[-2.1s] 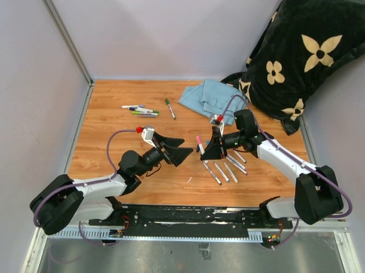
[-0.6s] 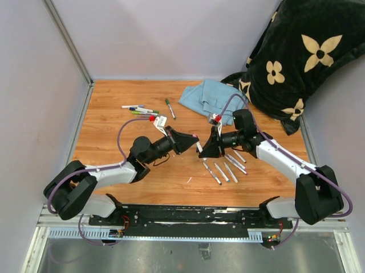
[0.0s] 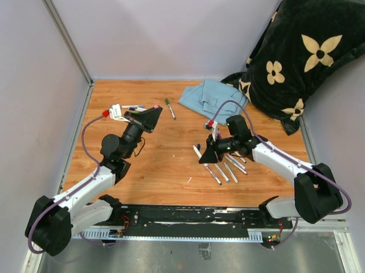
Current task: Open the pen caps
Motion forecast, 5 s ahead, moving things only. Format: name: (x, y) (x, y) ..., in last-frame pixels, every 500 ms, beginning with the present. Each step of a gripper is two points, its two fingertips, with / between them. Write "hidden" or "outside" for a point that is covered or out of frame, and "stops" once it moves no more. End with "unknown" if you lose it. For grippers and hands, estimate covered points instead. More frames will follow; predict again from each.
white pen body with pink tip: (200, 156) (206, 169) (206, 176) (205, 179) stops
pink pen cap: (157, 107) hidden hidden hidden (192, 151) (194, 150) stops
robot's left gripper: (160, 107)/(160, 107) (166, 141)/(166, 141) (182, 148)/(182, 147) (187, 153)/(188, 153) (187, 154)/(191, 152) (178, 153)/(188, 150) (168, 141)/(183, 142) (155, 136)/(172, 138) (150, 132)/(168, 133) (154, 126)/(172, 127) (160, 121)/(178, 123)
robot's right gripper: (199, 161)/(200, 160) (206, 175)/(207, 174) (207, 182)/(208, 181) (207, 181)/(209, 180) (206, 180)/(210, 176) (207, 171)/(210, 164) (214, 164)/(217, 157) (215, 163)/(218, 156) stops

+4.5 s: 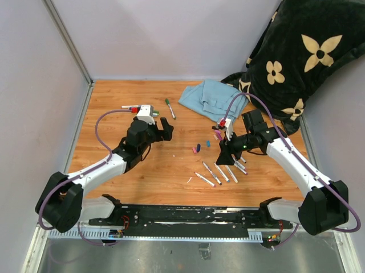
white pen body with green end: (171, 110) hidden hidden (171, 110) (171, 110) (169, 126) (166, 147) (165, 153) (164, 155) (166, 154) (168, 154)
green pen cap: (167, 101) hidden hidden hidden hidden hidden hidden hidden (169, 144) hidden hidden
robot's left gripper: (154, 125)/(172, 126) (161, 121)/(178, 122) (167, 113)/(183, 116) (169, 107)/(177, 108) (169, 113)/(175, 113) (170, 116)/(171, 116) (165, 149)/(166, 149) (161, 159)/(163, 160) (162, 159)/(164, 160) (163, 156)/(167, 157) (167, 153)/(168, 153)

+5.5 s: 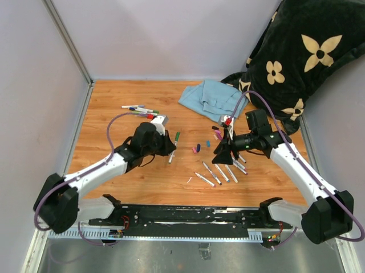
white pen body with green end: (173, 149) (185, 150) (193, 148) (199, 146) (202, 146) (203, 149) (203, 151) (203, 151) (202, 152) stops
green pen cap: (177, 136) (185, 136) (191, 135) (195, 132) (198, 133) (197, 136) (197, 139) (197, 140) stops
robot's left gripper: (175, 147)/(176, 147) (186, 150)/(187, 150) (192, 145)/(192, 146) (201, 144)/(202, 144) (200, 145)/(205, 146) (186, 139)/(195, 147) (178, 139)/(184, 148) (176, 140)/(181, 149) (176, 140)/(180, 149) (177, 140)/(182, 150) (180, 135)/(186, 146)
robot's right gripper: (212, 161)/(214, 153) (206, 159)/(208, 151) (205, 160)/(206, 152) (200, 160)/(202, 154) (200, 156)/(200, 155) (201, 160)/(201, 159) (202, 161)/(202, 160) (202, 162)/(202, 161) (201, 162)/(201, 161) stops

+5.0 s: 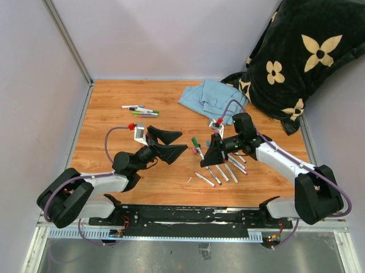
white pen body with green end: (201, 154) (201, 154) (201, 154) (199, 156) (194, 166) (192, 179) stops
green pen cap: (194, 142) (195, 142) (195, 142) (189, 131) (173, 115) (163, 131) (170, 154) (173, 157) (175, 157) (179, 155) (183, 152)
robot's left gripper: (182, 133)/(187, 145) (196, 139)/(197, 144) (199, 141)/(200, 144) (198, 141)/(198, 141) (168, 95)/(168, 96) (160, 131)/(160, 131) (167, 152)/(168, 151) (172, 155)/(173, 155) (172, 156)/(176, 153) (169, 154)/(175, 148) (160, 150)/(174, 146)
robot's right gripper: (200, 165)/(200, 164) (200, 165)/(200, 164) (200, 165)/(200, 164) (200, 165)/(200, 164) (193, 173)/(193, 172) (194, 189)/(195, 188) (196, 185)/(197, 184) (195, 182)/(197, 180) (195, 181)/(197, 179) (195, 181)/(199, 176) (198, 175)/(201, 166)

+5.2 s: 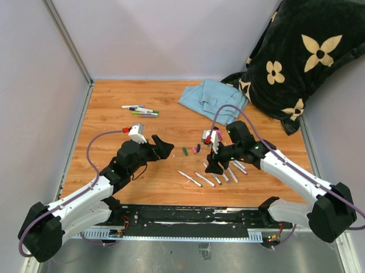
robot's left gripper: (158, 146)/(173, 145) (154, 141)/(169, 140) (149, 137)/(164, 134) (146, 134)/(162, 131) (144, 129)/(159, 126) (142, 126)/(157, 122) (140, 122)/(155, 117) (136, 116)/(150, 110) (134, 117)/(148, 110) (132, 116)/(147, 108) (130, 116)/(145, 108)

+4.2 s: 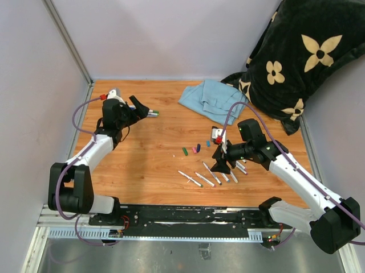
white pen with lavender cap: (133, 106) hidden hidden hidden hidden (133, 106) (133, 108) (133, 109) (134, 112) (134, 114) (135, 116)
white pen with dark blue cap: (140, 110) (140, 110) (140, 110) (140, 110) (140, 110) (140, 110) (140, 111) (139, 112) (139, 114) (139, 117) (139, 119)
grey-lavender pen: (147, 116) (147, 116) (147, 116) (147, 116) (147, 116) (147, 116) (147, 116) (147, 116) (146, 119) (146, 125) (147, 130)
robot's left gripper: (133, 116)/(148, 108) (131, 117)/(146, 109) (129, 115)/(144, 106) (125, 112)/(137, 103) (130, 109)/(138, 103) (128, 97)/(135, 94) (131, 104)/(136, 102) (133, 106)/(138, 105) (133, 110)/(138, 108) (134, 112)/(139, 111) (135, 115)/(140, 113)

